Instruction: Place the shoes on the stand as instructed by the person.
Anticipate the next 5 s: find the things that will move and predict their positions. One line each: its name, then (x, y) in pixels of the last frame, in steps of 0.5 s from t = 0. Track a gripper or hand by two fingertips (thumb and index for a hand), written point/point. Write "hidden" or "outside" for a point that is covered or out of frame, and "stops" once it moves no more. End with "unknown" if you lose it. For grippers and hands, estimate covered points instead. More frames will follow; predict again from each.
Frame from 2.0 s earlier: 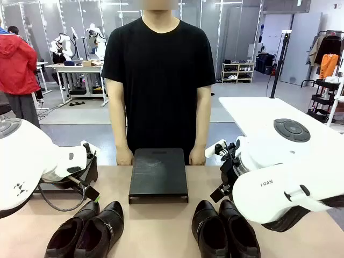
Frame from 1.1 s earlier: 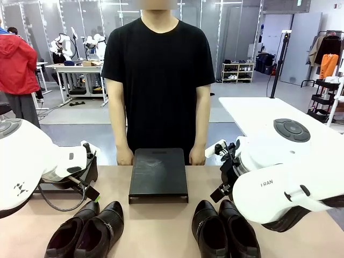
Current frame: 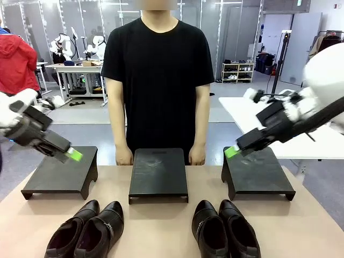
hand on the left: (132, 163)/(128, 167) (131, 163)/(127, 167) (131, 163)/(127, 167) (132, 163)/(128, 167) (133, 163)/(129, 167) (137, 163)/(133, 167) (141, 163)/(137, 167) (136, 164)/(132, 168) (132, 165)/(128, 169) (138, 164)/(134, 168) (149, 160)/(145, 166)
hand on the right: (190, 162)/(193, 166) (189, 162)/(193, 166) (189, 162)/(193, 166) (187, 159)/(190, 163) (185, 155)/(187, 161) (206, 142)/(211, 150) (228, 129)/(236, 139) (227, 122)/(236, 132) (221, 119)/(231, 129) (221, 122)/(231, 132) (225, 124)/(234, 134)
robot's left gripper: (78, 159)/(67, 160) (6, 148)/(12, 159) outside outside stops
robot's right gripper: (242, 155)/(229, 154) (298, 159)/(301, 143) outside outside outside outside outside outside outside outside outside

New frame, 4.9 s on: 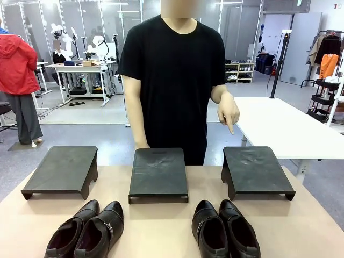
black leather shoe: (210, 232) (210, 232) (210, 232) (210, 232) (210, 232) (210, 232) (210, 232) (210, 232) (212, 230) (219, 221) (227, 212)
black leather shoe: (240, 232) (240, 232) (240, 232) (240, 232) (240, 232) (240, 232) (240, 232) (240, 232) (241, 230) (249, 221) (257, 212)
hand on the left: (149, 160)/(145, 166) (149, 160)/(145, 166) (144, 161)/(140, 166) (139, 162)/(136, 166) (136, 162)/(132, 167) stops
robot's right gripper: outside (318, 188)/(304, 171) (284, 198)/(261, 187) (256, 210)/(229, 204) (243, 225)/(213, 221) (242, 231)/(212, 229) (240, 234)/(211, 233) (223, 242)/(222, 242) (226, 242)/(223, 242) (227, 240)/(224, 240) (237, 222)/(234, 222)

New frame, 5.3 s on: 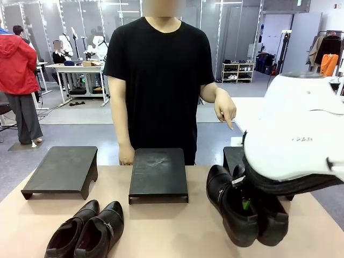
black leather shoe: (232, 206) (239, 202) (240, 200) (248, 175) (250, 157) (247, 154) (243, 155) (243, 159) (243, 161) stops
black leather shoe: (261, 206) (269, 202) (269, 199) (276, 175) (276, 155) (271, 152) (266, 156) (265, 160) (265, 162) stops
hand on the left: (133, 162)/(130, 166) (133, 162)/(130, 166) (134, 162)/(130, 167) (134, 163)/(130, 167) (135, 163)/(131, 167) (136, 163)/(132, 167) (138, 163)/(134, 167) (141, 162)/(137, 167) (144, 162)/(140, 167) (146, 161)/(142, 166) (146, 160)/(142, 166)
hand on the right: (222, 120)/(232, 129) (221, 119)/(231, 128) (222, 119)/(232, 128) (222, 119)/(233, 128) (222, 117)/(233, 126) (222, 115)/(233, 122) (223, 114)/(234, 121) (225, 116)/(237, 123) (226, 118)/(237, 125) (221, 121)/(228, 125) (214, 127)/(218, 128)
robot's right gripper: (248, 207)/(245, 207) (256, 203)/(252, 203) (255, 204)/(252, 204) (266, 175)/(263, 175) (266, 156)/(263, 157) (261, 154)/(258, 154) (257, 158)/(254, 158) (257, 163)/(255, 163) (256, 164)/(253, 164) (258, 165)/(253, 165) (262, 163)/(250, 163)

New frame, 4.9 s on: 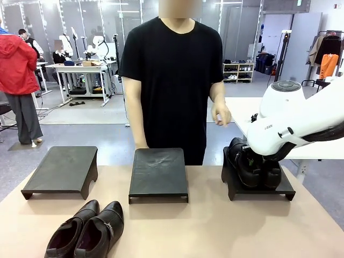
hand on the left: (148, 160)/(145, 166) (137, 162)/(133, 167) (126, 164)/(122, 168) (121, 164)/(117, 168) (126, 163)/(122, 168) (131, 163)/(127, 168) (131, 163)/(127, 167) (131, 163)/(127, 166) (130, 156)/(126, 159) (130, 148)/(125, 151) (129, 139)/(124, 142)
hand on the right: (217, 123)/(221, 125) (202, 140)/(206, 143) (188, 157)/(191, 161) (185, 162)/(188, 165) (186, 162)/(189, 166) (187, 163)/(191, 166) (187, 163)/(191, 167) stops
robot's right gripper: (263, 163)/(248, 163) (269, 159)/(246, 159) (269, 158)/(246, 158) (269, 158)/(246, 158) (269, 158)/(246, 158) (279, 148)/(254, 148) (300, 149)/(275, 140) outside/(334, 144) outside outside outside

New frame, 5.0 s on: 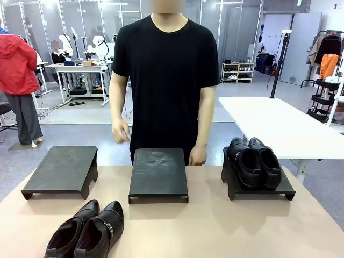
hand on the left: (129, 139)/(124, 142) (135, 120)/(136, 128) (143, 126)/(143, 143) (143, 127)/(143, 143) (144, 125)/(143, 141) (146, 123)/(144, 138) (148, 121)/(145, 135) (149, 119)/(145, 132) (149, 118)/(145, 131) (146, 117)/(143, 131) (142, 118)/(140, 133)
hand on the right: (190, 163)/(193, 167) (190, 161)/(194, 163) (189, 159)/(192, 162) (190, 159)/(194, 162) (194, 160)/(198, 163) (198, 161)/(201, 164) (204, 162)/(207, 164) (208, 162)/(211, 165) (203, 163)/(207, 165) (193, 162)/(196, 165) (189, 162)/(193, 165)
robot's left gripper: outside outside outside outside outside outside outside (12, 174)/outside (50, 195)/(22, 201) (70, 210)/(38, 214) (73, 210)/(42, 215)

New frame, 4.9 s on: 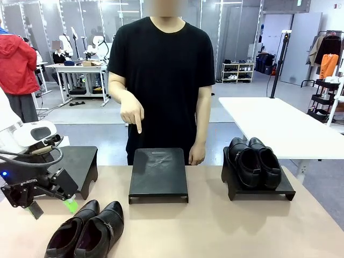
black leather shoe: (71, 232) (71, 232) (71, 232) (71, 232) (71, 232) (71, 232) (71, 232) (70, 233) (67, 233) (60, 217) (55, 213)
black leather shoe: (99, 233) (99, 233) (99, 233) (99, 233) (99, 233) (99, 233) (99, 233) (98, 233) (95, 234) (90, 216) (86, 211)
robot's left gripper: (74, 210)/(42, 215) (73, 210)/(41, 215) (78, 219)/(45, 223) (90, 223)/(58, 227) (102, 231)/(71, 233) (101, 234)/(70, 235) (88, 238)/(76, 238) (81, 243)/(76, 243) (80, 243)/(77, 243) (75, 219)/(73, 219) (70, 213)/(67, 213)

